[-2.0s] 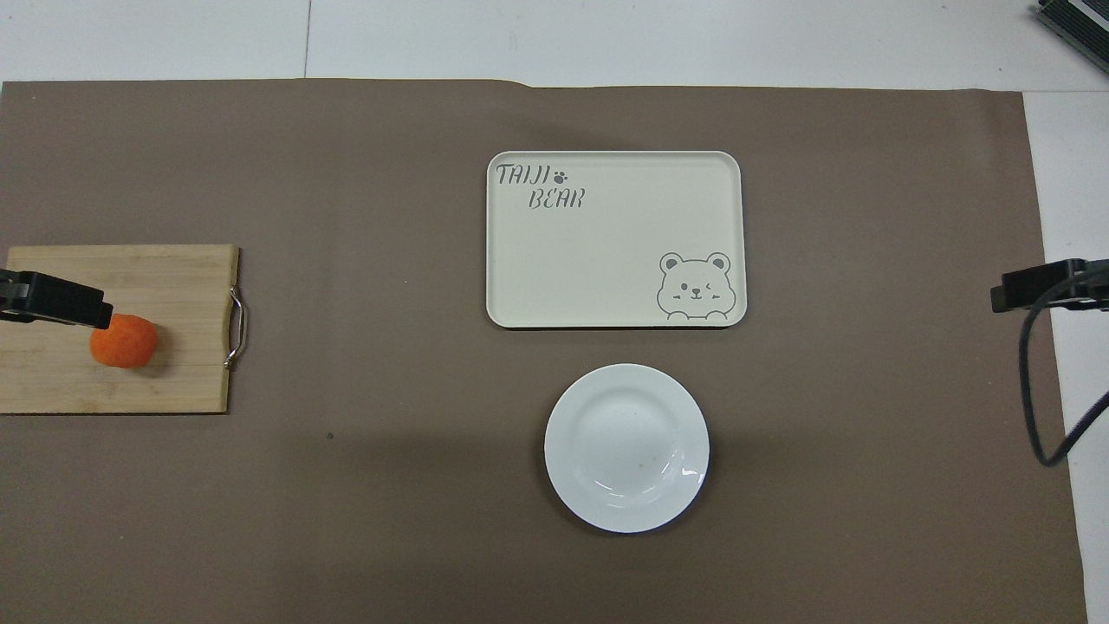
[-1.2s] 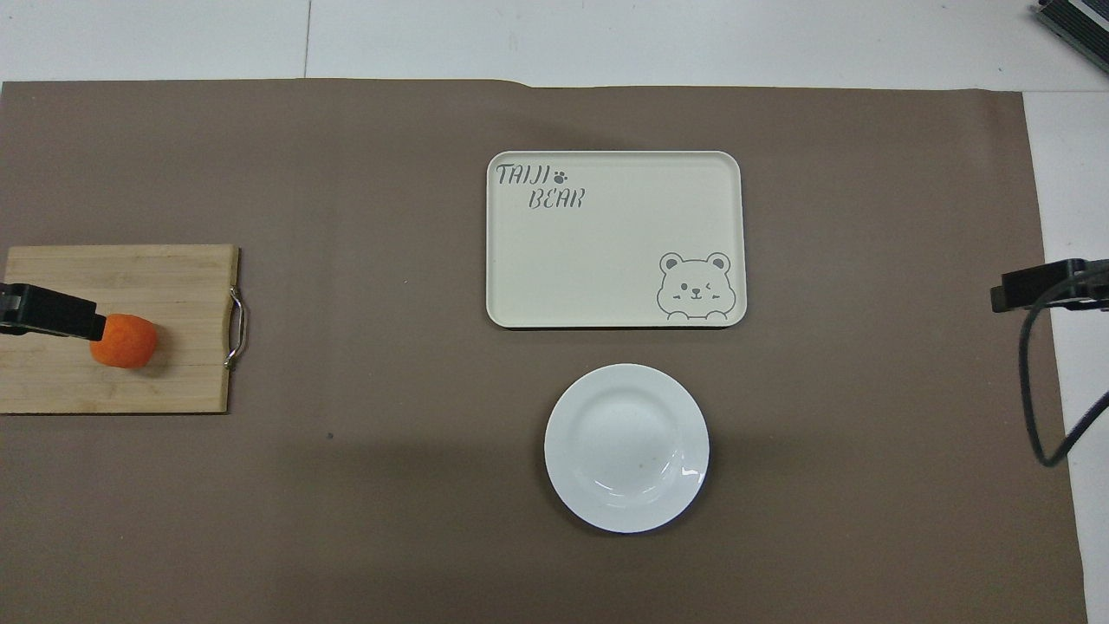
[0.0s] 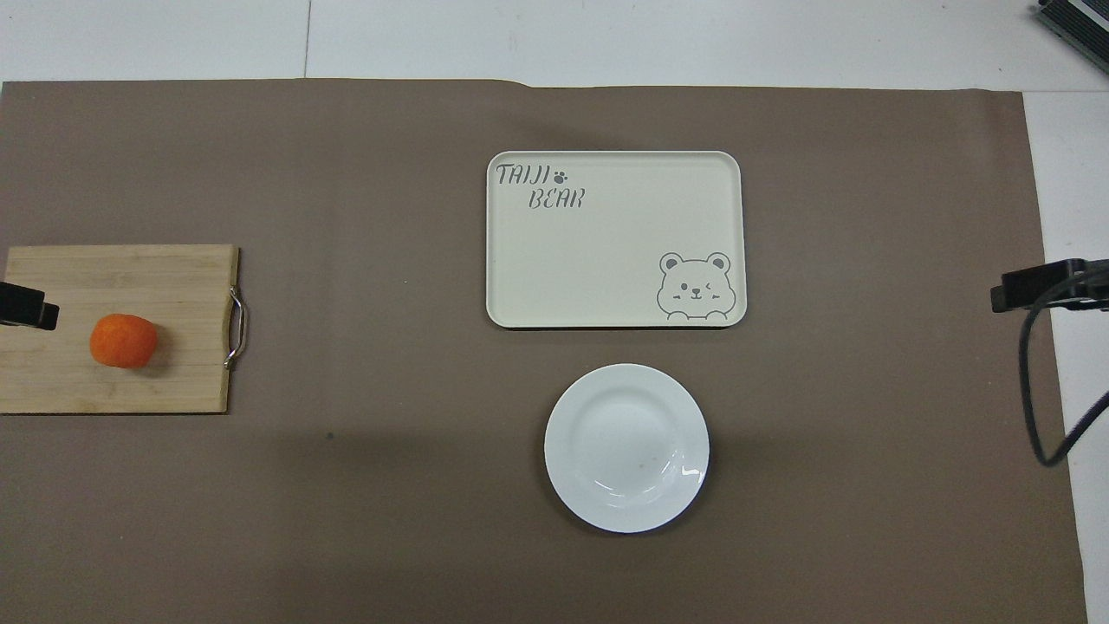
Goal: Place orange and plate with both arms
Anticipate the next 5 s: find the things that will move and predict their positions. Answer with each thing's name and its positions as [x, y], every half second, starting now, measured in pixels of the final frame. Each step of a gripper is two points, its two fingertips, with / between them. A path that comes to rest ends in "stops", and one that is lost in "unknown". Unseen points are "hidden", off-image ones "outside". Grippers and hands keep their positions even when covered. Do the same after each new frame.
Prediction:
orange: [123, 341] [123, 341] [123, 341] [123, 341] [123, 341] [124, 341] [98, 315] [52, 287] [111, 276] [230, 280] [375, 311]
robot's left gripper: [44, 316]/outside [16, 301]/outside [42, 311]/outside [96, 334]/[27, 324] [141, 348]/[77, 339] [152, 351]/[100, 343] [128, 328]/[76, 321] [85, 301]/[25, 297] [140, 289]/[76, 286] [268, 287]/[203, 290] [403, 312]/[339, 321]
robot's right gripper: [1103, 300]/[1001, 300] [1103, 300]/[1001, 300] [1107, 300]/[1005, 301] [1089, 311]/[989, 313] outside/[1013, 306] outside/[1011, 310] outside/[1009, 310] outside/[1006, 325] [1107, 328]/[1003, 330] [1106, 330]/[1002, 332] [1075, 338]/[980, 338]

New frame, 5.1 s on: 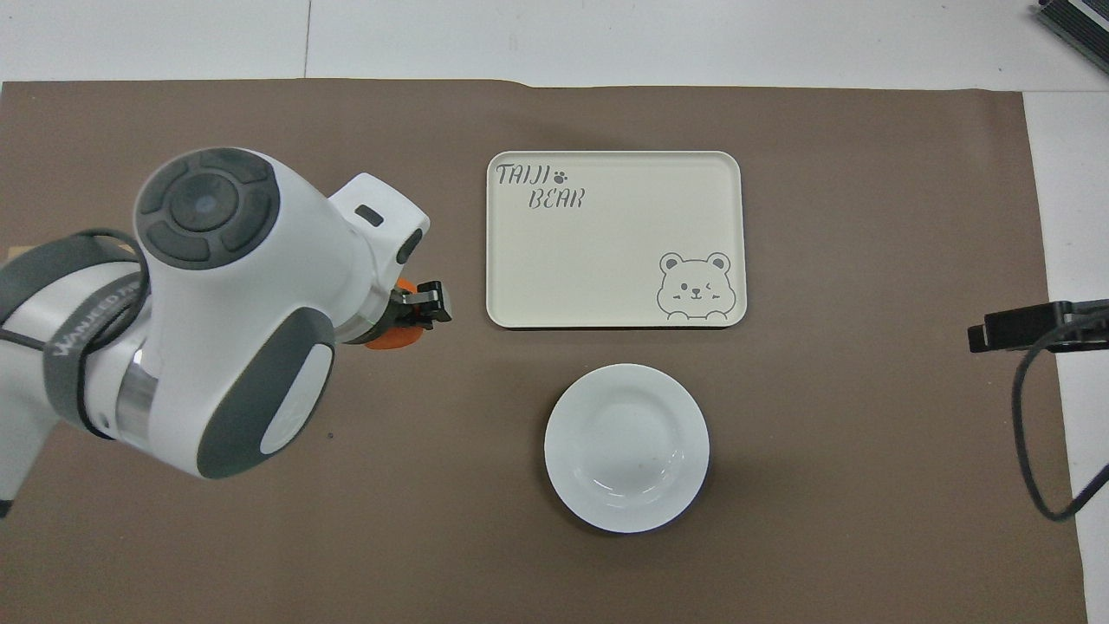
orange: [390, 314] hidden hidden [612, 445] [628, 456] hidden [634, 463] stops
robot's left gripper: [416, 315]/[352, 325] [546, 373]/[485, 384] [622, 419]/[566, 430] [639, 441]/[584, 450] [659, 458]/[608, 466] [665, 451]/[601, 461] [599, 373]/[530, 389] [472, 296]/[404, 308] [317, 271]/[243, 276] [193, 289]/[110, 287] [135, 301]/[43, 293]
robot's right gripper: [1072, 339]/[978, 339] [1060, 347]/[975, 341] [1057, 350]/[974, 344] [1036, 349]/[960, 342] [1018, 351]/[962, 350] [961, 365]/[929, 373] [887, 399]/[868, 415] [846, 417]/[829, 433] [778, 443]/[761, 461] [739, 465]/[722, 481] [718, 468]/[699, 481]

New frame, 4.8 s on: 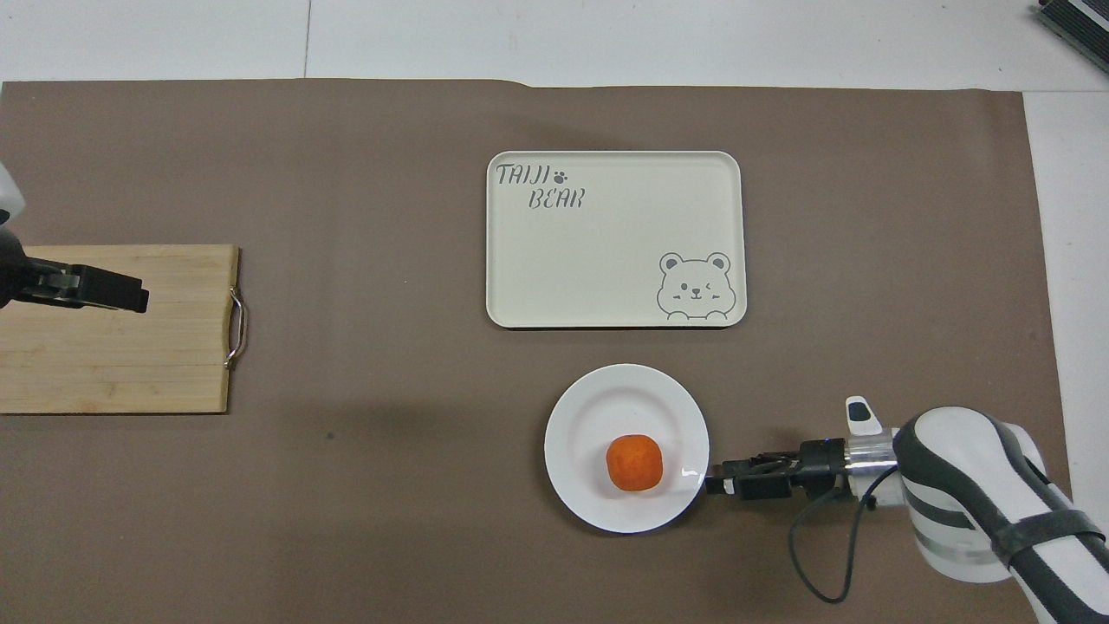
orange: [634, 463] [634, 463] [634, 463] [623, 463] [588, 470] [594, 457] [594, 402] [591, 324] [583, 264] [569, 225] [598, 203]
white plate: [627, 447] [627, 447] [627, 447] [617, 447] [612, 445] [599, 426] [596, 380] [591, 307] [599, 252] [607, 224] [613, 238]
robot's right gripper: [724, 469]/[707, 483] [710, 464]/[690, 472] [688, 458]/[665, 464] [674, 458]/[665, 460] [668, 454]/[667, 454] [656, 442]/[656, 442] [652, 403]/[651, 403] [648, 333]/[647, 332] [654, 269]/[653, 268] [659, 252]/[658, 250] [666, 263]/[665, 262]

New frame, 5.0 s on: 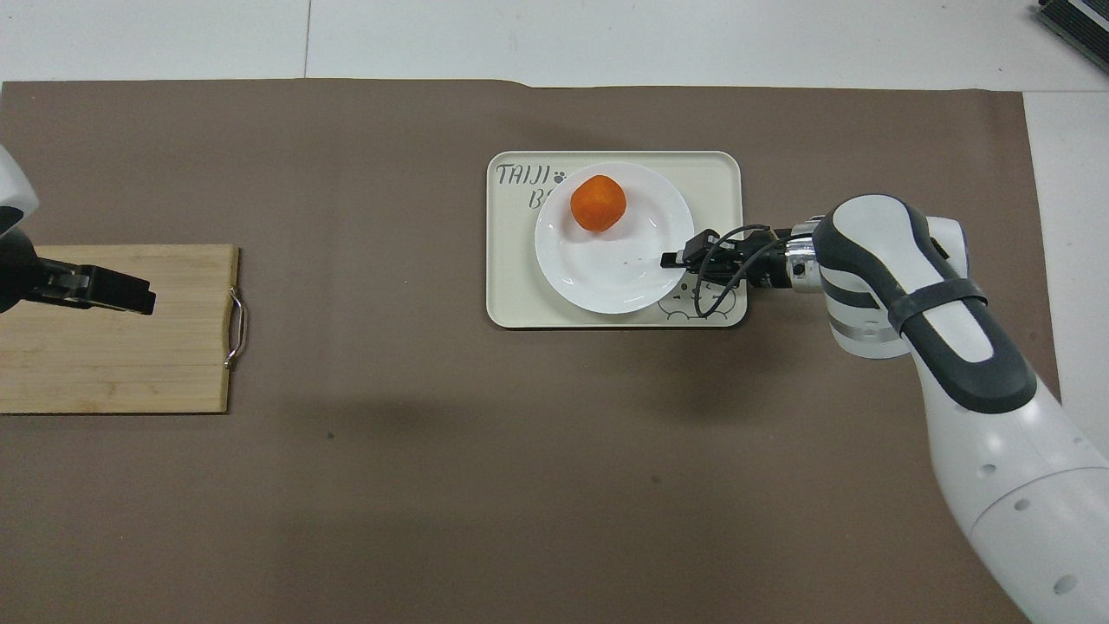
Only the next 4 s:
orange: [598, 203] [601, 210] [614, 209] [622, 209] stops
robot's right gripper: [666, 262]/[665, 261] [671, 274]/[660, 263] [694, 273]/[669, 247] [748, 278]/[704, 261] [845, 297]/[782, 290] [968, 307]/[889, 302] [1069, 304]/[970, 301] [1094, 311]/[991, 312] [1107, 317]/[1005, 321]

